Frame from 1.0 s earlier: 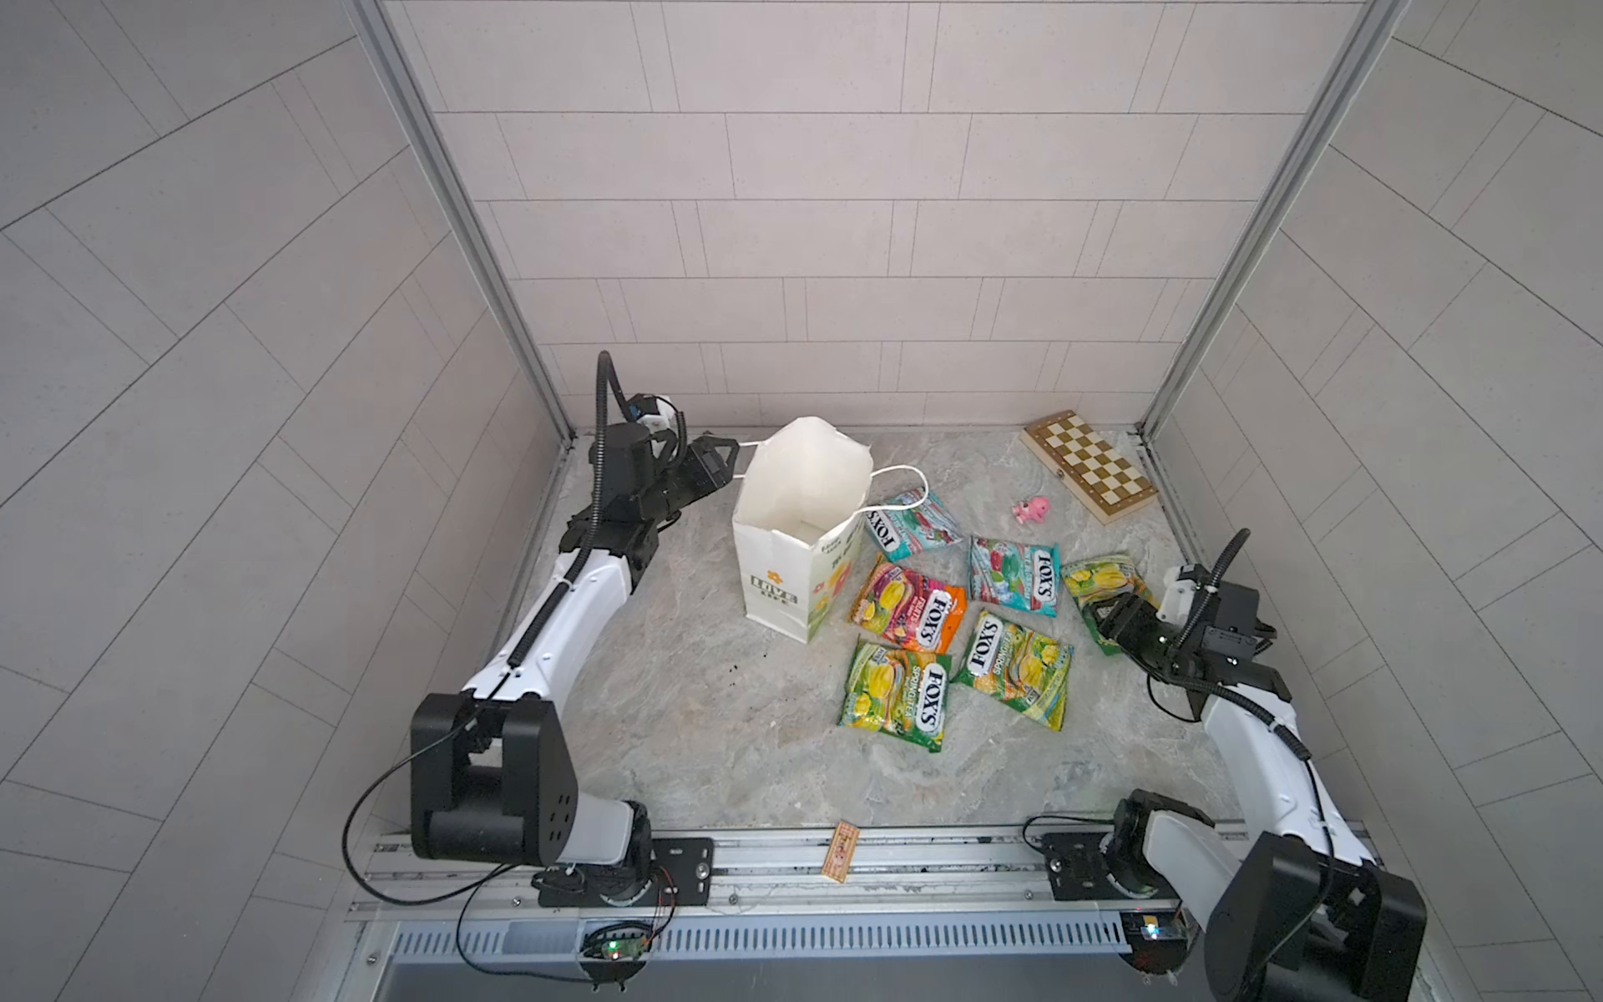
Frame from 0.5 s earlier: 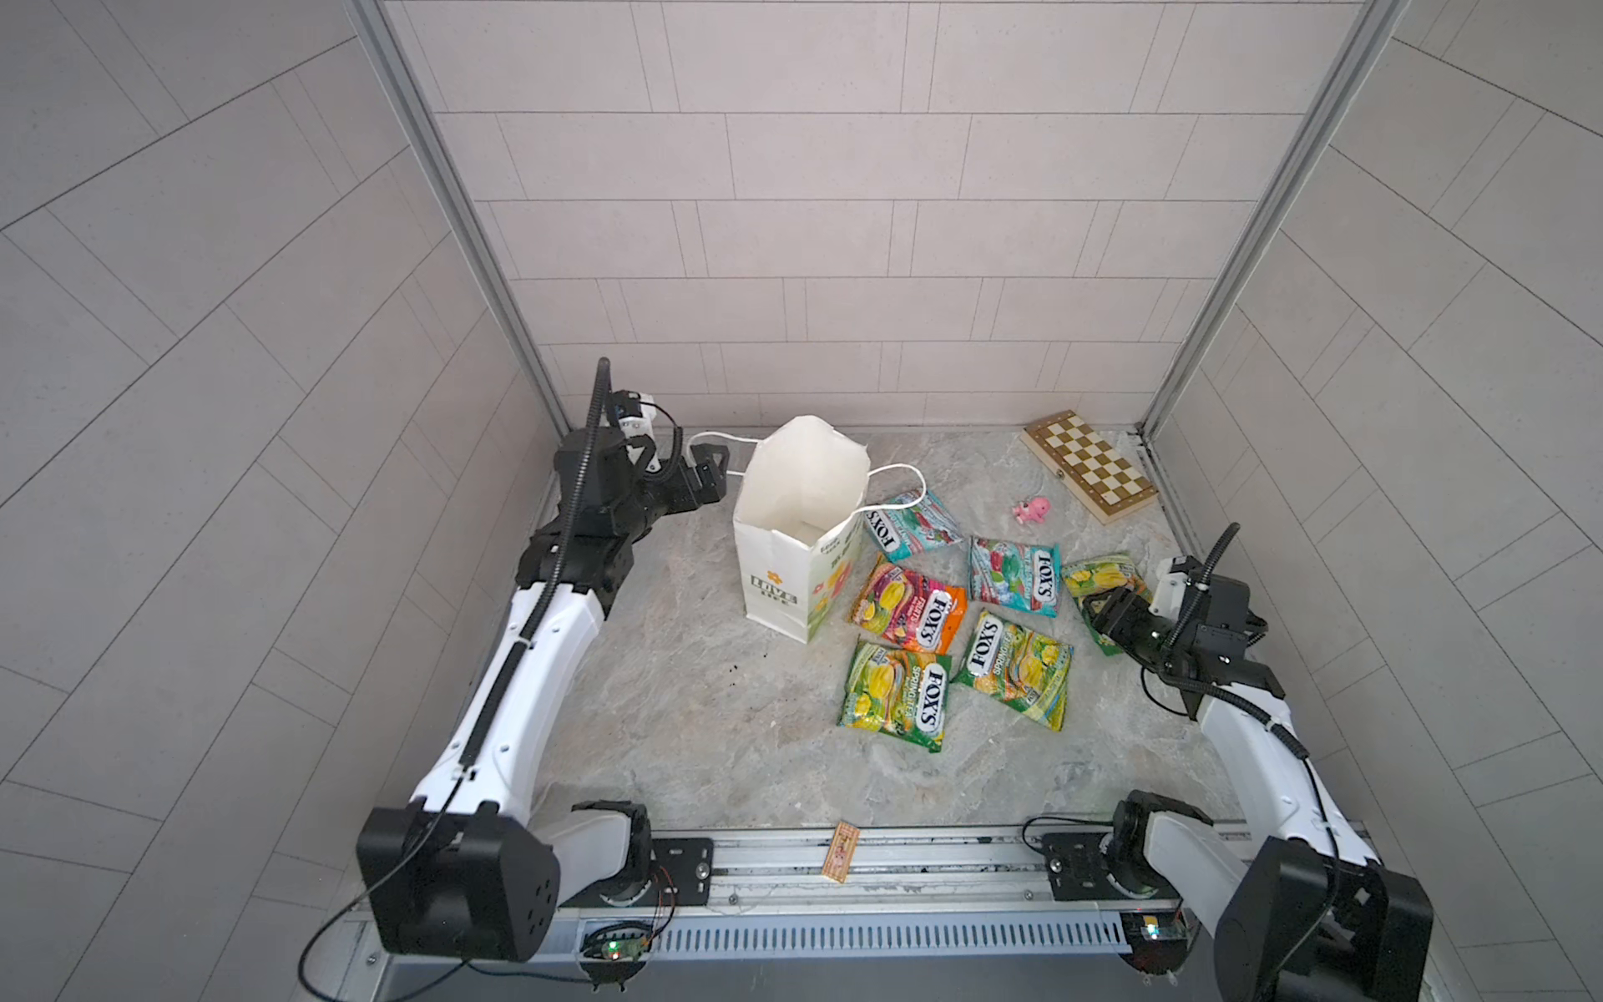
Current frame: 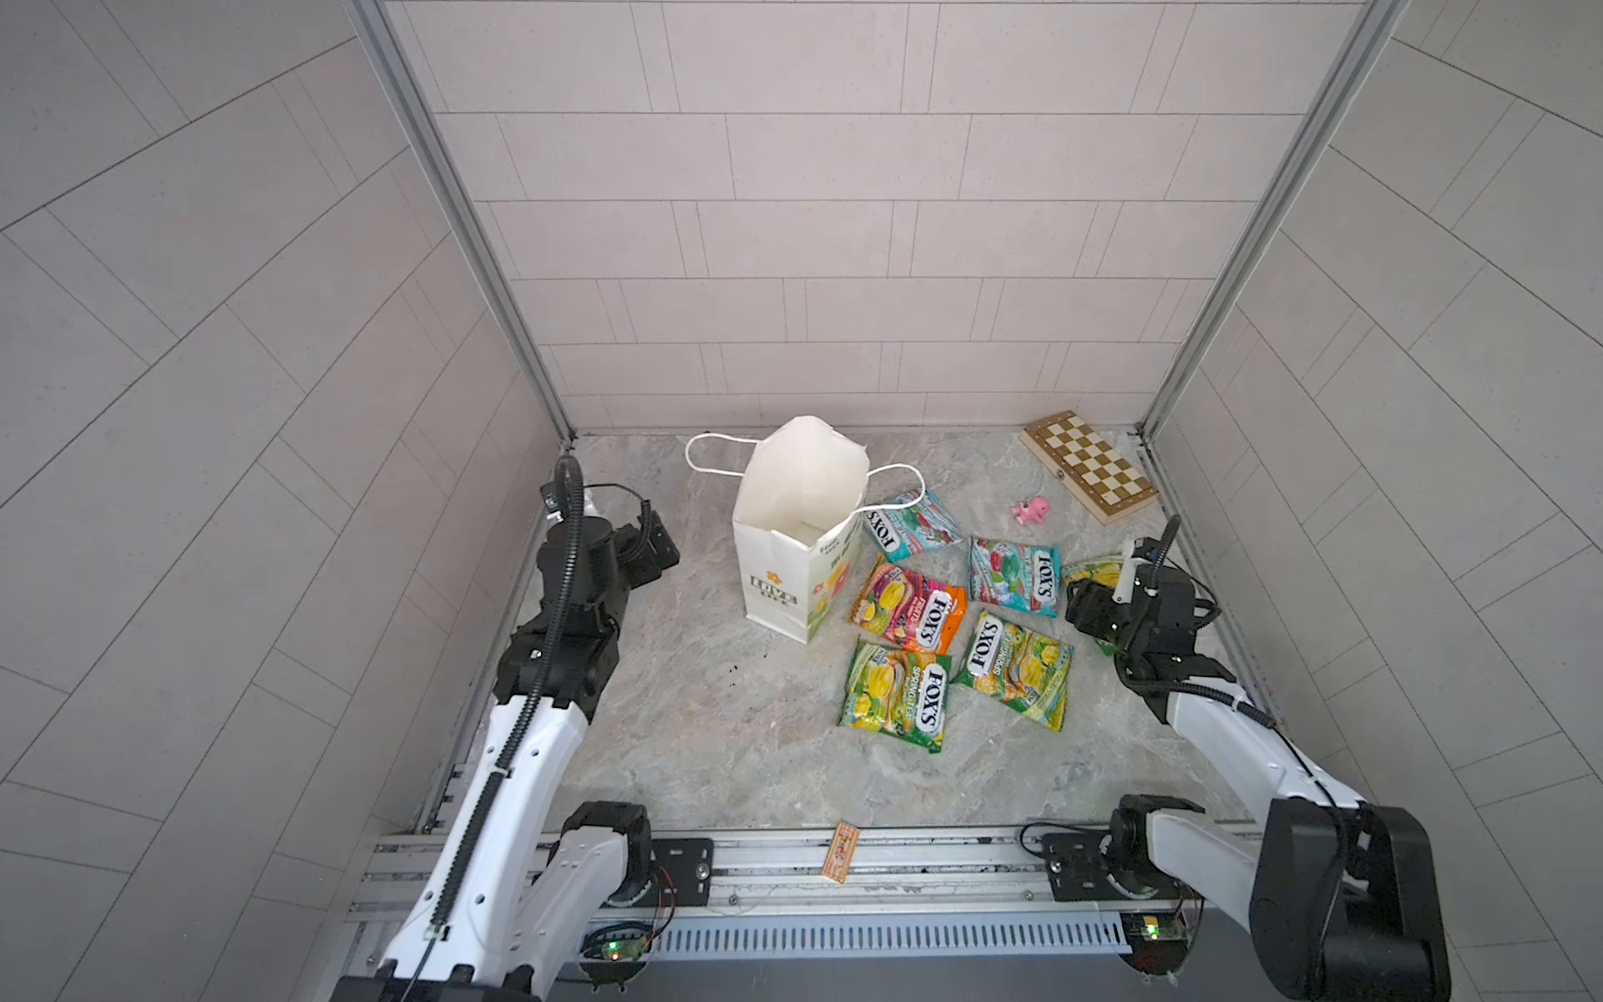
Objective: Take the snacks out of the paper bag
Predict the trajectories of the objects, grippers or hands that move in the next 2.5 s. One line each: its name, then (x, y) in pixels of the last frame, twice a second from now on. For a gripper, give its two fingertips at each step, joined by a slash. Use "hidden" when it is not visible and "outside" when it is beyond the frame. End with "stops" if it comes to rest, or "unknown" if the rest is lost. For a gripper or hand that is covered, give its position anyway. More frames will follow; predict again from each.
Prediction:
left gripper: (674, 551)/(646, 504) (666, 571)/(601, 556) (694, 569)/(624, 554) stops
right gripper: (1072, 589)/(1117, 576) (1067, 574)/(1120, 566) (1067, 566)/(1120, 561) (1059, 571)/(1117, 569) (1039, 566)/(1099, 564) (1039, 566)/(1099, 564)

